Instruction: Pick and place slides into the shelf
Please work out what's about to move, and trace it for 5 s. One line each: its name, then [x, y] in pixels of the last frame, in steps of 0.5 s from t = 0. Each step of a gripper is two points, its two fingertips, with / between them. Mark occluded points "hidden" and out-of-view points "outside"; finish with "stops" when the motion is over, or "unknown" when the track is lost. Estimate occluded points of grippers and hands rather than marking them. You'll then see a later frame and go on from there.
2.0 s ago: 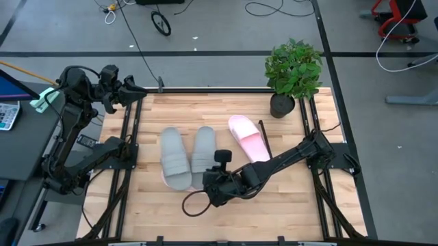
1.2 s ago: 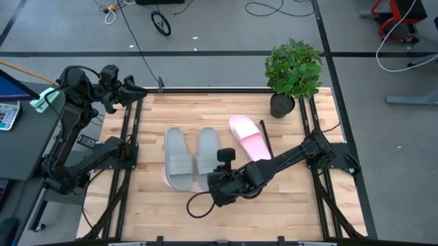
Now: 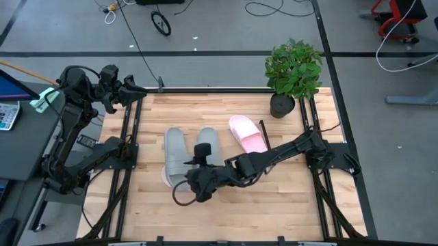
gray slide: [179, 159] [179, 159] [178, 158] [181, 156] [185, 155] [189, 155] [192, 155] [196, 156] [197, 156] stops
gray slide: [209, 159] [209, 159] [209, 159] [210, 159] [213, 158] [216, 158] [219, 158] [222, 157] [224, 157] [225, 157] [228, 156]
pink slide: [250, 141] [250, 141] [249, 141] [250, 141] [253, 140] [255, 140] [258, 139] [260, 139] stops
pink slide: [191, 178] [191, 178] [191, 178] [191, 178] [193, 178] [194, 177] [196, 177] [198, 177] stops
wooden shelf with black frame: [221, 153] [221, 153] [220, 153] [221, 153] [224, 152] [226, 152] [228, 152] [230, 152] stops
robot's right gripper: [184, 175]/[184, 162] [181, 176]/[181, 163] [180, 168]/[180, 168] [185, 159]/[185, 159] [192, 161]/[192, 161] [195, 158]/[195, 158] [199, 164]/[199, 164] [200, 170]/[200, 170] [203, 170]/[203, 170] stops

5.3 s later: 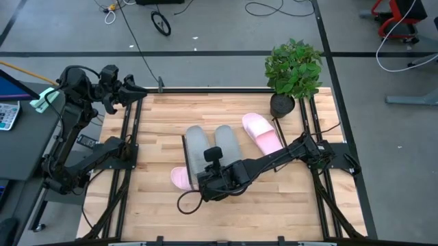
robot's left gripper: [149, 91]/[147, 94] [149, 91]/[147, 94] [149, 91]/[147, 94] [153, 104]/[152, 106] [145, 133]/[146, 133] [149, 145]/[150, 144] [157, 141]/[157, 141] [161, 152]/[162, 154] [166, 168]/[169, 171] [166, 171]/[171, 173] [171, 172]/[176, 173]
robot's right gripper: [207, 171]/[207, 171] [202, 176]/[202, 175] [202, 180]/[201, 172] [227, 167]/[229, 159] [236, 162]/[239, 154] [238, 156]/[243, 149] [244, 145]/[249, 138] [244, 142]/[249, 135] [245, 145]/[249, 138] stops

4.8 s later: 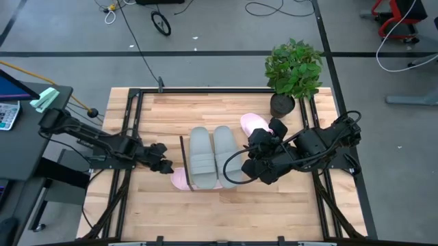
pink slide: [201, 178] [201, 178] [198, 179] [187, 178] [171, 161] [157, 147] [155, 141] [154, 142] [156, 154] [162, 172] [173, 184]
robot's left gripper: [169, 171]/[174, 172] [171, 174]/[175, 176] [176, 175]/[176, 175] [161, 170]/[162, 171] [146, 152]/[147, 152] [131, 136]/[132, 137] [131, 128]/[132, 129] [131, 130]/[132, 131] [127, 142]/[127, 143] [132, 151]/[131, 152] [156, 160]/[156, 161]
robot's right gripper: [245, 145]/[249, 139] [245, 146]/[249, 139] [245, 144]/[249, 138] [245, 145]/[249, 140] [245, 146]/[249, 140] [245, 146]/[249, 140] [245, 146]/[249, 140] [245, 146]/[249, 140] [245, 146]/[249, 141] [242, 146]/[245, 140] [229, 149]/[230, 142]

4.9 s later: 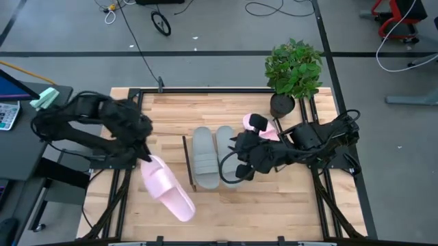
pink slide: [168, 187] [196, 170] [216, 160] [219, 157] [218, 155] [218, 154] [221, 152] [221, 145] [235, 139] [247, 135] [253, 140]
robot's left gripper: [151, 159]/[150, 160] [177, 147]/[176, 147] [199, 131]/[198, 131] [204, 129]/[203, 129] [205, 128]/[205, 128] [206, 128]/[206, 128] [206, 127]/[206, 128] [208, 118]/[206, 119] [202, 102]/[199, 103] [189, 93]/[186, 95] [183, 91]/[180, 94]
robot's right gripper: [229, 147]/[231, 140] [227, 168]/[225, 161] [224, 151]/[222, 144] [219, 150]/[216, 138] [213, 142]/[210, 131] [214, 138]/[213, 131] [215, 134]/[215, 132] [218, 128]/[218, 127] [235, 119]/[235, 118] [242, 124]/[242, 123] [248, 126]/[248, 125]

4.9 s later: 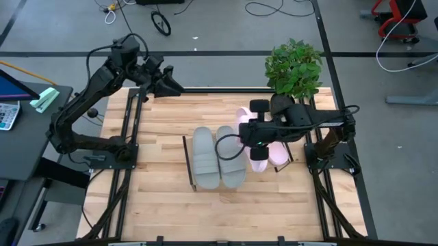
gray slide: [206, 158] [206, 158] [205, 158] [202, 159] [198, 159] [194, 160] [192, 162] [191, 164] [190, 166] stops
gray slide: [231, 156] [231, 156] [230, 157] [227, 157] [223, 158] [219, 159] [217, 161] [216, 164] [215, 166] stops
pink slide: [266, 139] [266, 139] [264, 139] [263, 139] [259, 140] [255, 141] [254, 141] stops
pink slide: [252, 139] [260, 144] [253, 144] [243, 135] [239, 136] [235, 136] [234, 138] [233, 140] [233, 142] stops
wooden shelf with black frame: [235, 152] [235, 152] [234, 152] [232, 153] [228, 154] [225, 155] [223, 156] stops
robot's left gripper: [183, 91]/[180, 95] [185, 84]/[182, 88] [186, 79]/[185, 81] stops
robot's right gripper: [245, 128]/[245, 127] [256, 132]/[256, 131] [249, 137]/[249, 137] [242, 126]/[242, 125] [236, 127]/[236, 126] [233, 129]/[233, 128] [232, 130]/[232, 129] [231, 130]/[231, 129] [229, 132]/[229, 132] [231, 135]/[231, 133] [230, 141]/[231, 135]

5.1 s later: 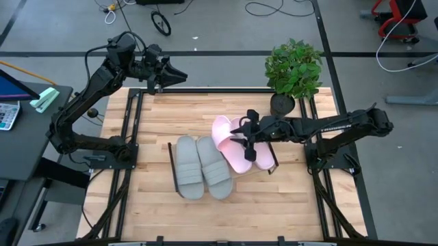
robot's right gripper: [230, 141]/[231, 135] [234, 144]/[234, 134] [244, 144]/[243, 134] [265, 169]/[262, 158] [256, 174]/[252, 165] [263, 169]/[260, 160] [266, 175]/[263, 166] [265, 172]/[264, 168] [264, 171]/[264, 171] [266, 175]/[264, 169] [268, 170]/[267, 164]

